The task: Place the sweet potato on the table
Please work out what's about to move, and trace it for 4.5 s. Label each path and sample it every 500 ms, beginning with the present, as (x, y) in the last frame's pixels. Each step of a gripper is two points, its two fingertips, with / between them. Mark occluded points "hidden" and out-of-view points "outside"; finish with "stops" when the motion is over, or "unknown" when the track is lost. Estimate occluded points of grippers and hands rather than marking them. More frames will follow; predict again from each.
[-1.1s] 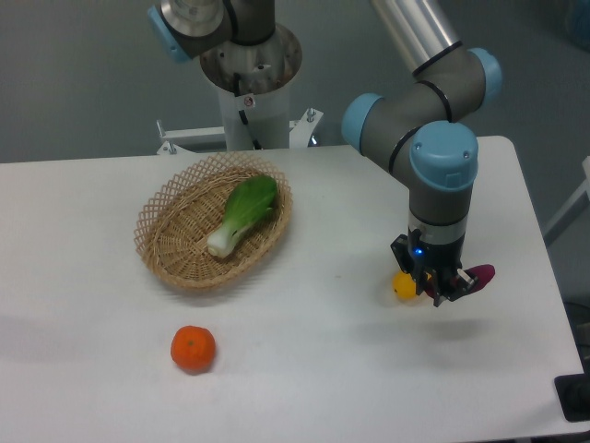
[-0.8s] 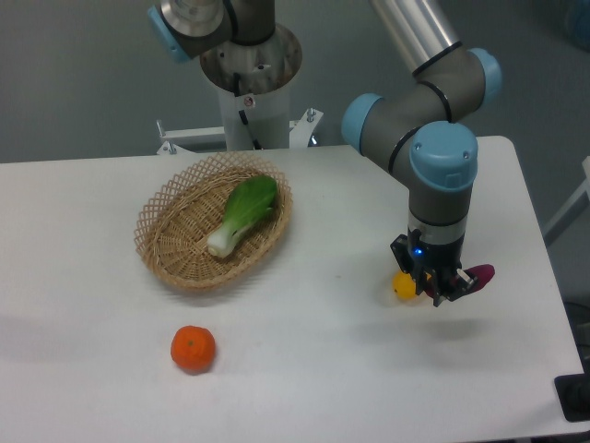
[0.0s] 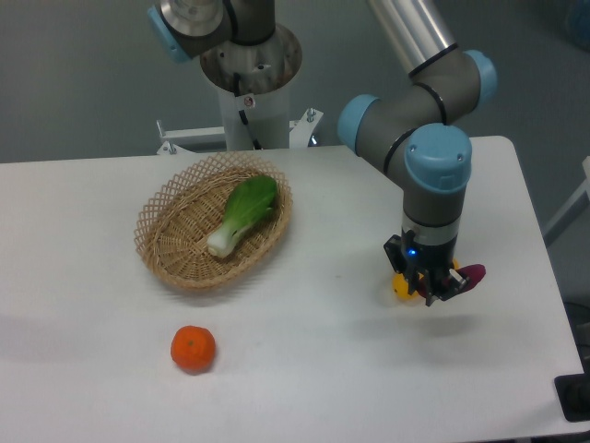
purple sweet potato: (452, 280) (406, 298) (343, 317) (349, 295) (354, 274) (360, 256) (365, 249) (371, 242) stops
gripper: (433, 299)/(415, 288) (386, 314)/(370, 303) (318, 336)/(303, 325) (289, 307)/(277, 294) (312, 284)/(300, 272) (341, 262)/(330, 250) (359, 246)/(349, 233) (359, 240)/(345, 219) (371, 248)/(347, 212) (403, 263)/(376, 227)

